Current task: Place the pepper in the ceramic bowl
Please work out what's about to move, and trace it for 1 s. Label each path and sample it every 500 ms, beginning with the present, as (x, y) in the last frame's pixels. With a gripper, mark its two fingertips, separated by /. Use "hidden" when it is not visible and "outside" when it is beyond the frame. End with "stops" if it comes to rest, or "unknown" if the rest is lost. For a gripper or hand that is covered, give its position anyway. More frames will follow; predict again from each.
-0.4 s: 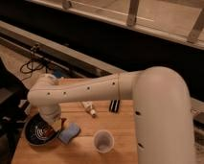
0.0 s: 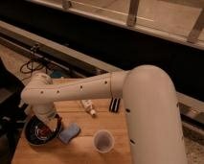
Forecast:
red chili pepper: (50, 125) (47, 124) (44, 125)
robot's right gripper: (54, 132)/(45, 124) (56, 132)/(42, 120) (55, 131)/(41, 119)

